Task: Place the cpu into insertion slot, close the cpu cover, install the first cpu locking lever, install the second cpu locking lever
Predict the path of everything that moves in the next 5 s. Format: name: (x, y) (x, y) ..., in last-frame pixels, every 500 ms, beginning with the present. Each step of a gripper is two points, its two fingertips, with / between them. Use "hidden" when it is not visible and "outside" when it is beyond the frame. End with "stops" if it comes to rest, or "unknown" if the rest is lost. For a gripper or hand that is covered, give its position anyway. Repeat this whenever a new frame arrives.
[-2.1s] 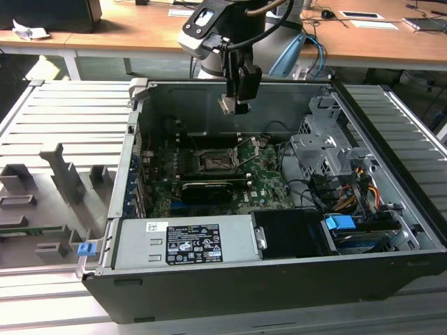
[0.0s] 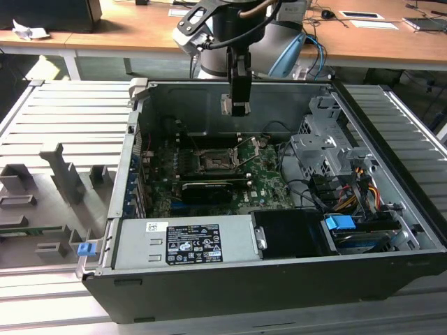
silver square CPU: (235, 105) (235, 105) (235, 105) (235, 106) (235, 107) (235, 108) (235, 109) (235, 112) (235, 114) stops
gripper: (238, 119)/(236, 104) (238, 119)/(236, 104) (237, 120)/(236, 105) (237, 120)/(236, 105) (237, 121)/(236, 106) (237, 122)/(235, 107) (237, 123)/(235, 108) (237, 125)/(235, 110) (236, 127)/(235, 112) stops

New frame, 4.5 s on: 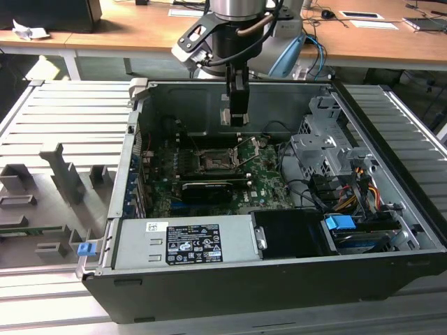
silver square CPU: (235, 116) (234, 117) (234, 117) (234, 118) (234, 119) (233, 121) (233, 123) (232, 126) (230, 130) (229, 133) (229, 136)
gripper: (236, 129)/(235, 114) (236, 129)/(235, 114) (236, 130)/(234, 115) (236, 130)/(234, 115) (236, 132)/(234, 116) (236, 134)/(234, 119) (236, 135)/(233, 120) (235, 137)/(232, 122) (233, 141)/(230, 126) (232, 145)/(230, 130) (232, 148)/(229, 133)

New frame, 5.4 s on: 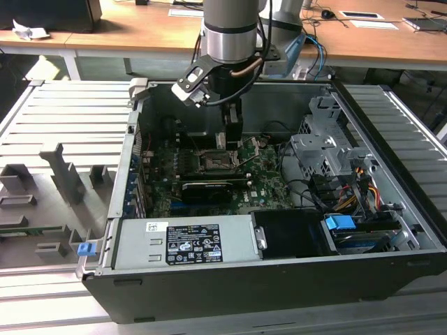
silver square CPU: (228, 140) (228, 143) (226, 146) (225, 148) (224, 150) (223, 151) (221, 153) (220, 155) (218, 156) stops
gripper: (231, 151)/(229, 136) (231, 155)/(229, 140) (229, 158)/(227, 142) (228, 160)/(226, 145) (227, 161)/(225, 146) (226, 162)/(223, 148) (222, 163)/(220, 149) (221, 166)/(219, 151) (220, 167)/(217, 153) stops

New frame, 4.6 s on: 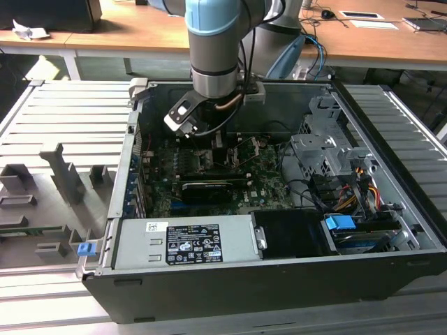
gripper: (219, 169)/(217, 154) (218, 170)/(217, 155) (218, 170)/(217, 156) (218, 170)/(217, 156) (218, 170)/(217, 156) (219, 170)/(217, 156) (219, 171)/(217, 154) (219, 166)/(217, 155) (218, 161)/(218, 159) (218, 159)/(218, 159) (218, 157)/(218, 157)

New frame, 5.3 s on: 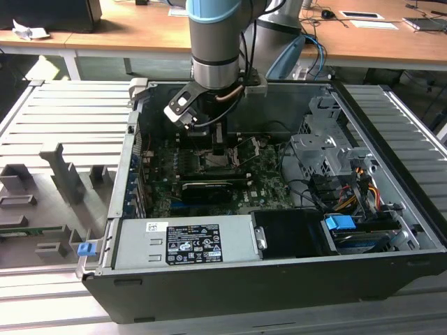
gripper: (218, 157)/(218, 157) (220, 150)/(220, 150) (221, 144)/(220, 143) (225, 144)/(225, 144) (229, 144)/(229, 144) (229, 144)/(229, 144) (230, 144)/(230, 144) (230, 144)/(230, 144) stops

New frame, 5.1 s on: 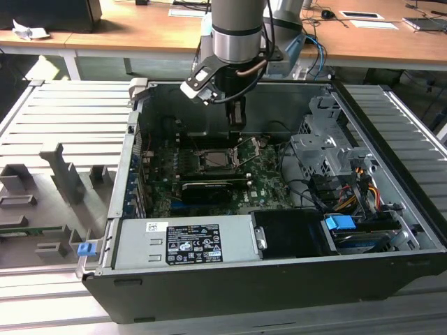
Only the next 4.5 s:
gripper: (234, 141)/(234, 141) (236, 140)/(236, 140) (237, 139)/(237, 138) (243, 139)/(243, 138) (246, 139)/(246, 138) (248, 139)/(248, 138) (250, 139)/(250, 138) (251, 138)/(251, 138) (254, 138)/(254, 138) (257, 138)/(257, 138)

